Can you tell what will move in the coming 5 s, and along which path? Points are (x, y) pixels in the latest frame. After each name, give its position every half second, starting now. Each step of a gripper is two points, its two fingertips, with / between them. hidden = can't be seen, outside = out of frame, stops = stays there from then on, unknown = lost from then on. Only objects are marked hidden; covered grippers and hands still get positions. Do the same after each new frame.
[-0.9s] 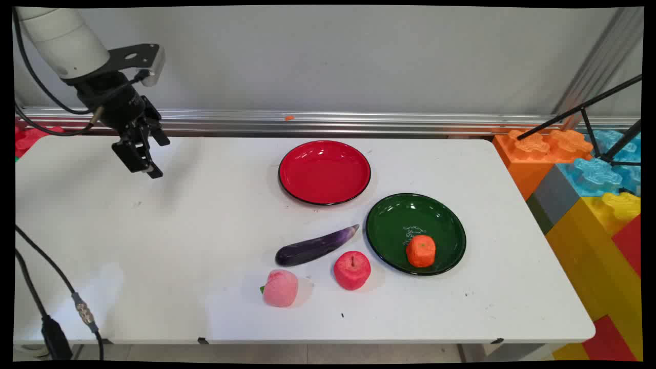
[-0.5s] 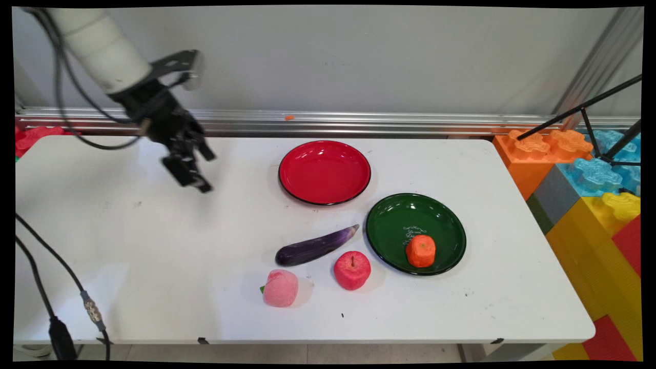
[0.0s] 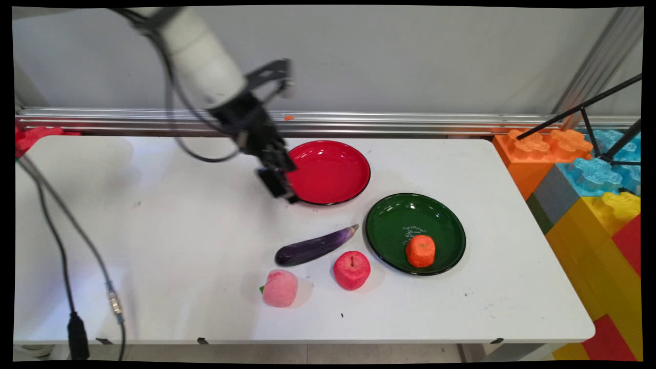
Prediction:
orange toy fruit: (421, 251) (421, 251) (421, 251) (421, 251) (421, 251) (421, 247) (422, 235) (400, 208) (352, 184) (298, 186) (278, 194)
black robot gripper: (294, 202)/(293, 169) (364, 221)/(357, 189) (399, 246)/(391, 215) (418, 261)/(410, 230) (428, 266)/(420, 238) (431, 261)/(423, 238) (434, 249)/(426, 226) (412, 220)/(405, 198) (361, 197)/(357, 175) (307, 198)/(304, 177) (286, 207)/(284, 184)

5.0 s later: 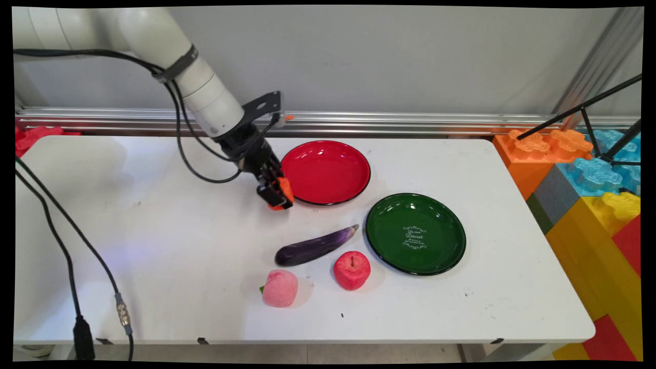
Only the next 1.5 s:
orange toy fruit: (278, 194) (265, 205) (264, 211) (265, 216)
black robot gripper: (286, 207)/(284, 184) (273, 219)/(272, 196) (271, 224)/(272, 202) (272, 230)/(277, 208)

